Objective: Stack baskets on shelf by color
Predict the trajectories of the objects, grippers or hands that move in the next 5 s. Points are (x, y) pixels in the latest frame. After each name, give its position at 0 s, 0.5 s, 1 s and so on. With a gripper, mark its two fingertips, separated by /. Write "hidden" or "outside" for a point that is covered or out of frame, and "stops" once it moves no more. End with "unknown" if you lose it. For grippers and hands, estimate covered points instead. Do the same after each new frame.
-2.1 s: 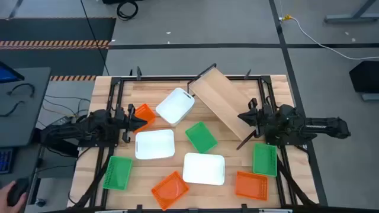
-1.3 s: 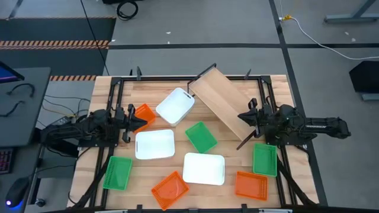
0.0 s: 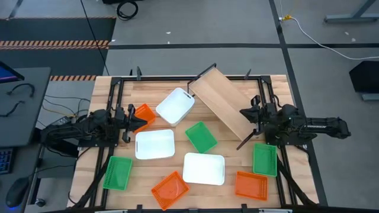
white plastic basket: (175, 106) (175, 106) (175, 106) (175, 106) (175, 106) (175, 106) (174, 105) (171, 102) (171, 95) (183, 76) (198, 67)
robot's left gripper: (148, 122)/(148, 123) (147, 118)/(146, 120) (145, 108)/(147, 116) (156, 114)/(158, 122) (163, 112)/(162, 121) (165, 113)/(163, 122) (165, 114)/(164, 119) (163, 119)/(163, 119) (163, 113)/(163, 113) (165, 88)/(165, 88) (186, 87)/(186, 87)
robot's right gripper: (240, 110)/(240, 109) (244, 107)/(244, 106) (248, 105)/(247, 105) (247, 102)/(247, 101) (248, 99)/(248, 98) stops

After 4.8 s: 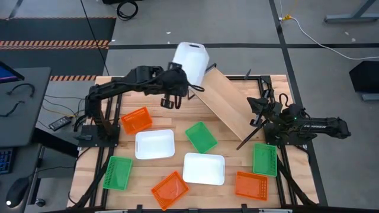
white plastic basket: (189, 64) (210, 71) (214, 79) (212, 82) (215, 80) (216, 80) (213, 83) (215, 83) (212, 76) stops
robot's left gripper: (181, 86)/(181, 86) (195, 86)/(195, 87) (196, 91)/(196, 91) (196, 90)/(195, 91) (200, 85)/(198, 88) (201, 87)/(198, 91) (199, 89)/(196, 93) (200, 88)/(198, 92) (198, 91)/(198, 91) (199, 90)/(198, 91) (200, 87)/(198, 90)

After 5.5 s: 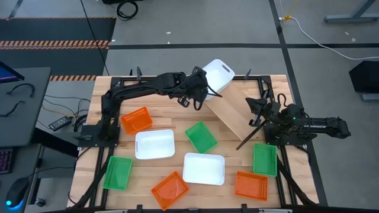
robot's left gripper: (199, 84)/(197, 88) (181, 116)/(179, 122) (181, 137)/(181, 143) (211, 144)/(210, 150) (182, 125)/(183, 131) (176, 117)/(178, 122) (173, 104)/(175, 109) (170, 104)/(172, 109) (167, 102)/(169, 108) stops
robot's right gripper: (246, 97)/(246, 97) (246, 97)/(246, 97) (246, 101)/(246, 101) (252, 113)/(252, 113) (241, 112)/(241, 112) (229, 116)/(228, 111) (207, 129)/(206, 123) (215, 148)/(213, 143) (214, 150)/(212, 145) (209, 151)/(208, 149) (207, 147)/(207, 147)

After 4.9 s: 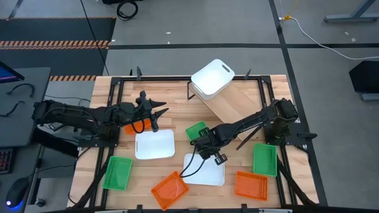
green plastic basket: (200, 137) (190, 138) (200, 130) (207, 124) (210, 118) (214, 113) (221, 111) (227, 109) (231, 107) (233, 104) (231, 102)
robot's right gripper: (208, 149)/(208, 148) (197, 145)/(197, 145) (203, 137)/(203, 136) (211, 134)/(211, 133) (209, 115)/(209, 114) (210, 121)/(210, 121) (218, 119)/(218, 119) (238, 114)/(238, 114) (236, 114)/(237, 113) (225, 114)/(225, 113) (222, 110)/(222, 110)

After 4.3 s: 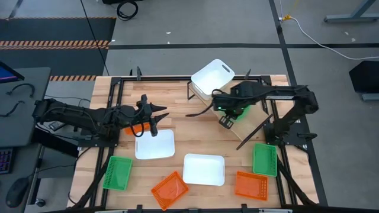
green plastic basket: (234, 105) (232, 103) (230, 100) stops
robot's right gripper: (230, 114)/(231, 113) (223, 113)/(224, 112) (220, 110)/(221, 109) (220, 108)/(221, 107) (218, 109)/(220, 106) (225, 110)/(227, 107) (234, 99)/(235, 96) (240, 90)/(242, 86) (241, 98)/(243, 94) stops

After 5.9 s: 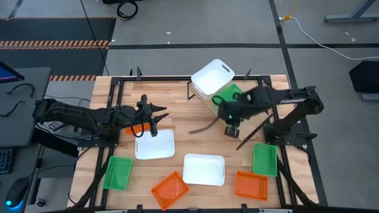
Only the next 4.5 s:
orange plastic basket: (251, 185) (251, 185) (251, 185) (251, 185) (251, 185) (251, 185) (251, 188) (252, 187) (233, 181) (220, 162)
white plastic basket: (204, 169) (204, 169) (204, 169) (204, 169) (204, 169) (204, 169) (204, 169) (204, 169) (195, 167) (190, 166)
robot's left gripper: (167, 108)/(169, 114) (167, 110)/(169, 115) (168, 113)/(170, 119) (169, 115)/(170, 121) (168, 123)/(169, 129) (167, 133)/(167, 139) (166, 136)/(166, 142) stops
robot's right gripper: (226, 122)/(227, 118) (236, 152)/(238, 149) (241, 177)/(243, 173) (249, 202)/(250, 197) (250, 199)/(251, 195) (249, 204)/(250, 199) (246, 203)/(247, 198) (250, 200)/(250, 199) (233, 194)/(233, 194) (225, 173)/(225, 173)

